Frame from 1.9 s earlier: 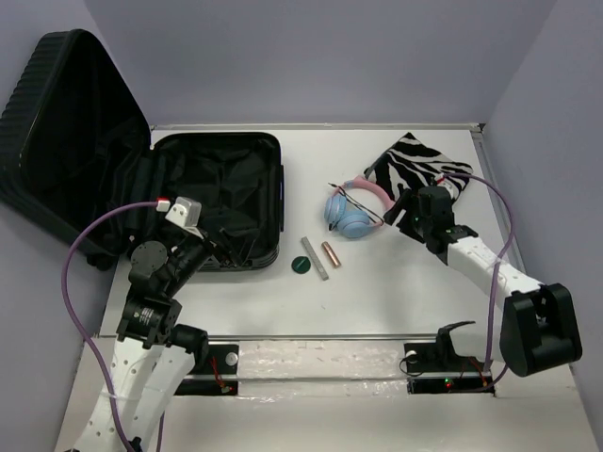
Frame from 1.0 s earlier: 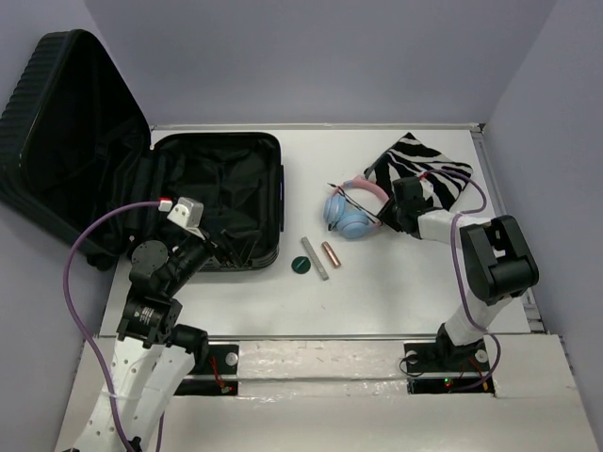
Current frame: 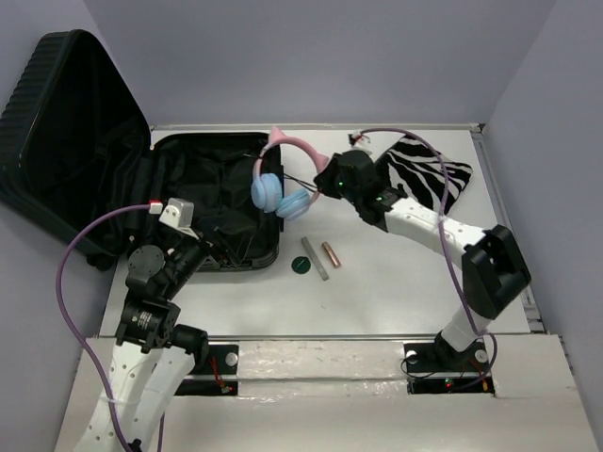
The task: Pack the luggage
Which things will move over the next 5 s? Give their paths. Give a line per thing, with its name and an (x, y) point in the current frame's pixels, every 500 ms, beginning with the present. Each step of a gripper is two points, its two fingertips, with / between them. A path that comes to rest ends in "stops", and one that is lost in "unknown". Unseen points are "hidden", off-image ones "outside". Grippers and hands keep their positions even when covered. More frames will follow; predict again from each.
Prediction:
pink and blue cat-ear headphones: (287, 177) (218, 215) (195, 226) stops
copper lipstick tube: (331, 254) (331, 254) (331, 254) (324, 244) (298, 207) (261, 196) (236, 207) (231, 203) stops
slim gray box: (315, 258) (315, 258) (315, 258) (315, 258) (315, 258) (315, 258) (315, 258) (315, 258) (318, 257) (296, 215) (251, 216)
robot's right gripper: (316, 177)/(319, 178) (211, 191)/(237, 189) (297, 200)/(313, 198) (327, 254)/(341, 250) (329, 243)/(333, 242) (255, 193)/(274, 189) (306, 237)/(317, 234) (318, 261)/(331, 257) (322, 265)/(325, 264) (307, 233)/(310, 232) (280, 225)/(294, 220)

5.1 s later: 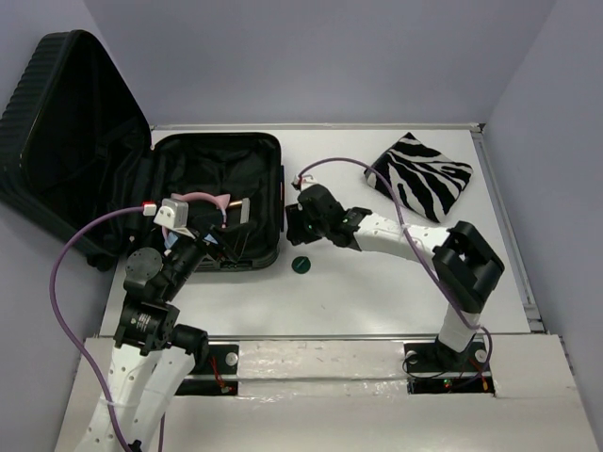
round dark green compact: (301, 265) (300, 265) (280, 244) (229, 194) (204, 209) hidden hidden hidden (204, 209) stops
folded zebra-print cloth: (418, 176) (418, 176) (418, 176) (418, 176) (418, 176) (411, 178) (404, 179) (376, 209) stops
robot's left gripper: (223, 212)/(250, 221) (222, 212)/(250, 221) (222, 212)/(250, 221) (220, 211)/(248, 220) (217, 212)/(246, 220) (219, 213)/(247, 221) (231, 214)/(258, 221) (303, 205)/(331, 216) (335, 190)/(364, 199) (326, 190)/(350, 194) (348, 197)/(368, 199)
robot's right gripper: (288, 235)/(301, 231) (301, 262)/(312, 258) (312, 250)/(312, 250) (238, 181)/(258, 175) (410, 179)/(436, 194) (443, 193)/(460, 213) (424, 200)/(426, 201) (401, 226)/(406, 228) (402, 219)/(423, 234) (396, 218)/(416, 233) (397, 220)/(412, 232)

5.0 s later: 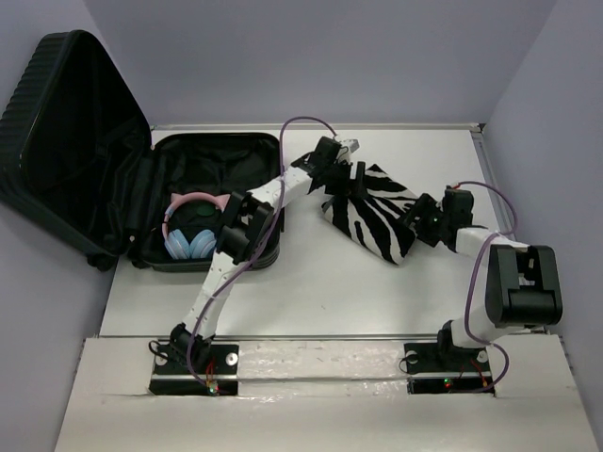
black hard-shell suitcase: (137, 164) (137, 164) (137, 164) (137, 164) (137, 164) (137, 164) (137, 164) (137, 164) (172, 162) (218, 163) (249, 172)
pink and blue cat-ear headphones: (195, 226) (195, 226) (195, 226) (195, 226) (195, 226) (195, 226) (195, 226) (195, 226) (206, 224) (239, 218) (242, 214)
slim gray box: hidden hidden hidden (245, 217) (245, 217) (245, 217) (245, 217) (245, 217) (256, 215) (287, 212) hidden
folded zebra-print cloth: (375, 213) (376, 214) (371, 189) (266, 140) (219, 196) (219, 194) (219, 194) (219, 194) (231, 192) (265, 189) (271, 186)
robot's left gripper: (348, 197)/(368, 199) (358, 206)/(361, 206) (352, 176)/(355, 176) (236, 130)/(239, 129) (150, 177)/(182, 162) (71, 239)/(99, 208) (58, 223)/(87, 194) (57, 231)/(73, 214) (94, 198)/(94, 198) (170, 199)/(171, 199) (244, 216)/(246, 216)
robot's right gripper: (397, 220)/(412, 232) (396, 221)/(397, 221) (388, 190)/(389, 191) (293, 142)/(294, 142) (251, 170)/(273, 170) (275, 181)/(295, 173) (298, 213)/(316, 199) (302, 209)/(321, 195) (301, 212)/(323, 200) (310, 201)/(331, 202) (322, 202)/(324, 203)

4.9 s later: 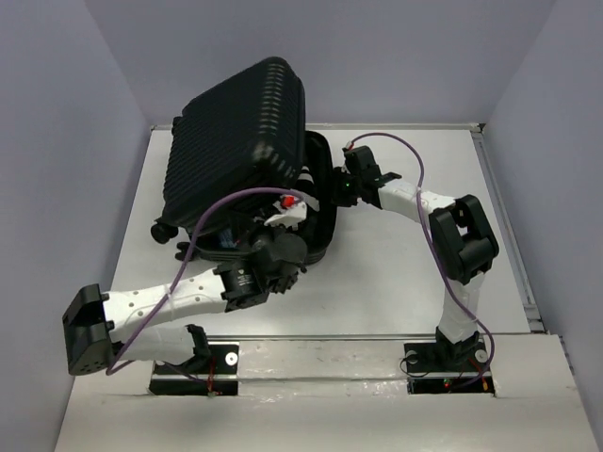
black hard-shell suitcase: (248, 169) (253, 186) (250, 187) (238, 188) (240, 189) (271, 184) (292, 183) (287, 176) (299, 173) (305, 171) (305, 170)
robot's left gripper: (235, 211)/(237, 212) (266, 215)/(304, 223) (191, 171)/(224, 159) (130, 197)/(147, 183) (137, 207)/(149, 198) (185, 223)/(196, 216) (244, 246)/(256, 243) (281, 245)/(298, 244) (315, 234)/(334, 235) (316, 197)/(345, 197) (280, 223)/(309, 222)
robot's right gripper: (321, 202)/(324, 203) (320, 202)/(324, 202) (313, 201)/(330, 204) (328, 184)/(331, 184) (334, 187)/(334, 187) (344, 184)/(346, 184) (363, 162)/(374, 162) (332, 136)/(356, 136) (361, 191)/(386, 187) (343, 269)/(369, 265) (333, 263)/(360, 264)

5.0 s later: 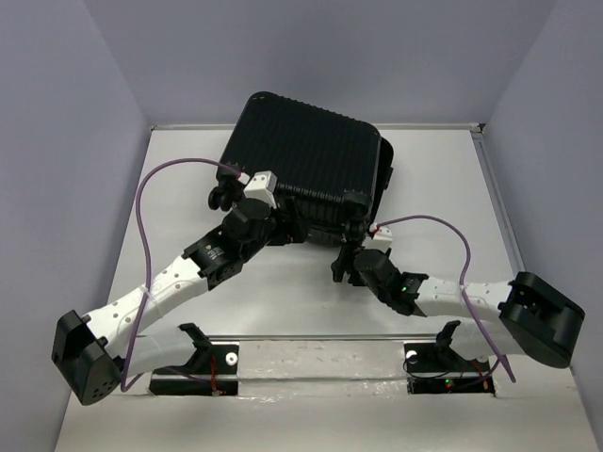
black hard-shell suitcase: (305, 170) (306, 168) (306, 168) (307, 168) (309, 168) (309, 168) (309, 168) (309, 168) (309, 168) (309, 170) (322, 162)
robot's left gripper: (280, 223)/(309, 222) (242, 247)/(268, 240) (238, 242)/(265, 233) (240, 240)/(266, 232) (236, 239)/(263, 231) (211, 224)/(242, 215) (210, 199)/(241, 196) (229, 196)/(245, 196) (233, 206)/(248, 205) (262, 233)/(279, 232) (277, 245)/(292, 244)
robot's right gripper: (333, 263)/(360, 264) (346, 264)/(353, 266) (356, 264)/(372, 274) (355, 255)/(361, 257) (357, 258)/(361, 260) (356, 263)/(377, 270) (353, 245)/(377, 246) (380, 171)/(403, 175) (380, 160)/(399, 173) (351, 131)/(362, 144) (375, 130)/(402, 130)

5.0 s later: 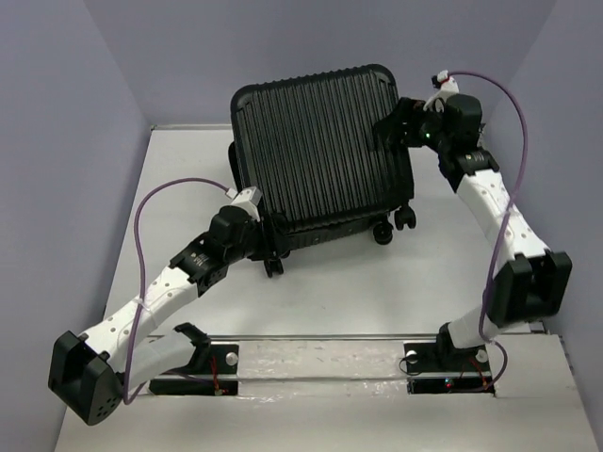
black hard-shell suitcase: (322, 161) (324, 179) (327, 179) stops
robot's left gripper: (278, 245)/(293, 243) (283, 236)/(297, 233) (284, 235)/(298, 232) (287, 232)/(300, 228) (290, 232)/(302, 227) (293, 232)/(305, 227) (292, 235)/(304, 230) (292, 234)/(303, 229) (251, 224)/(277, 217) (229, 129)/(260, 116) (235, 95)/(257, 83)
robot's right gripper: (373, 126)/(398, 128) (325, 123)/(350, 120) (320, 183)/(339, 172) (296, 280)/(316, 266) (289, 273)/(306, 268) (290, 271)/(291, 270) (294, 273)/(305, 277) (311, 262)/(328, 262) (340, 247)/(346, 247) (360, 224)/(360, 224) (363, 239)/(364, 239)

